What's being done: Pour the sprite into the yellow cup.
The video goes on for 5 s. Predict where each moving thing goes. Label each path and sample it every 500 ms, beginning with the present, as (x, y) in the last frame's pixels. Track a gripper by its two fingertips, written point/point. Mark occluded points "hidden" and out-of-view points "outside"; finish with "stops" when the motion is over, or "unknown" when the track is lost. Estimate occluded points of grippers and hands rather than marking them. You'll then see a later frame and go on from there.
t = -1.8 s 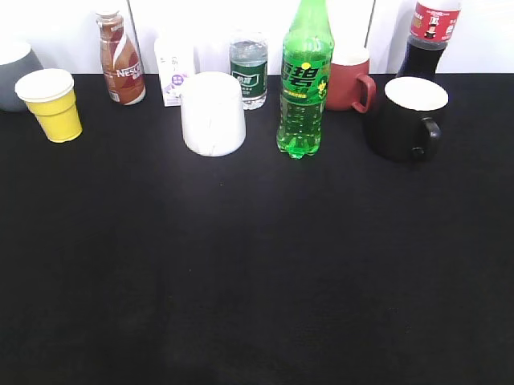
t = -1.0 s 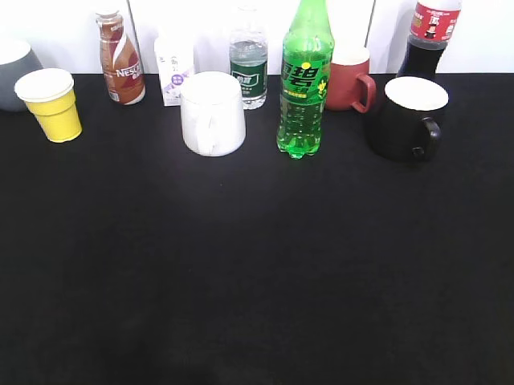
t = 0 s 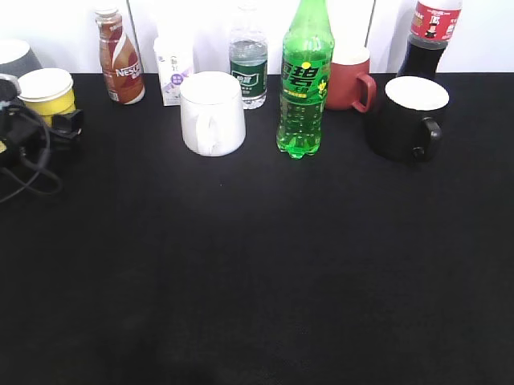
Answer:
yellow paper cup: (51, 105) (49, 104) (50, 95) (22, 118) (21, 120) (21, 120) (21, 120) (21, 120) (48, 130) (105, 158) (130, 189)
green Sprite bottle: (305, 77) (305, 77) (305, 77) (305, 77) (305, 77) (305, 77) (300, 76) (298, 73) (317, 58) (310, 49) (254, 88)
robot's left gripper: (35, 115)/(79, 119) (46, 102)/(85, 106) (56, 87)/(85, 95) (26, 109)/(60, 122) (27, 110)/(61, 122) (27, 109)/(61, 122) (27, 110)/(61, 122) (27, 110)/(61, 122) (27, 110)/(61, 122) (134, 142)/(159, 166) (161, 175)/(179, 206)
robot's right gripper: outside outside outside outside (350, 127)/(400, 123) (287, 109)/(336, 108) (268, 104)/(313, 103) (267, 98)/(308, 97) (289, 77)/(320, 74) (292, 91)/(325, 69) (288, 108)/(305, 72)

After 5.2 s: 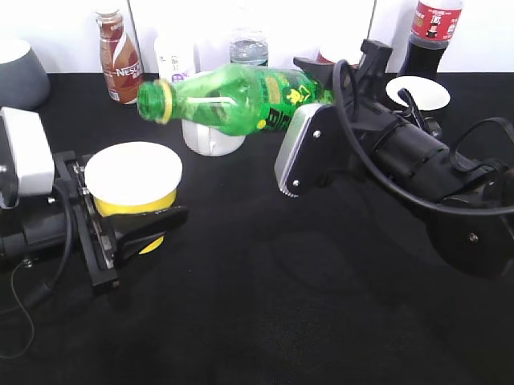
yellow paper cup: (134, 197) (139, 209) (140, 211) (137, 204) (122, 175) (38, 118) (43, 109) (49, 113) (50, 117) stops
green Sprite bottle: (245, 99) (245, 117) (243, 118) (252, 106) (296, 48) (307, 35) (312, 32) (325, 34) (340, 37) (323, 56) (304, 68)
robot's left gripper: (162, 179)/(180, 211) (164, 192)/(181, 226) (165, 195)/(181, 229) (166, 194)/(182, 228) (158, 174)/(177, 204) (14, 105)/(50, 108) (48, 107)/(80, 109) (42, 127)/(85, 131) outside/(35, 161) outside/(14, 133) outside/(15, 134)
robot's right gripper: (290, 100)/(305, 63) (294, 97)/(301, 61) (295, 93)/(300, 56) (295, 91)/(301, 55) (279, 92)/(309, 64) (278, 85)/(310, 66) (279, 84)/(312, 65) (281, 82)/(314, 65) (303, 75)/(337, 64) (290, 91)/(318, 89) (280, 93)/(309, 90)

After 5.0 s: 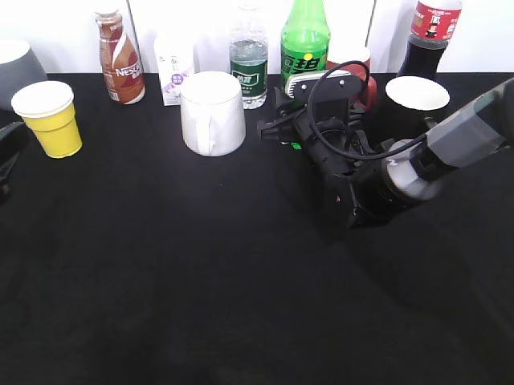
robot's left gripper: outside/(15, 134) outside/(15, 134) outside/(15, 135) outside/(21, 230) outside stops
robot's right gripper: (280, 93)/(309, 90) (279, 103)/(316, 97) (289, 120)/(331, 113) (317, 181)/(363, 168) outside outside stops

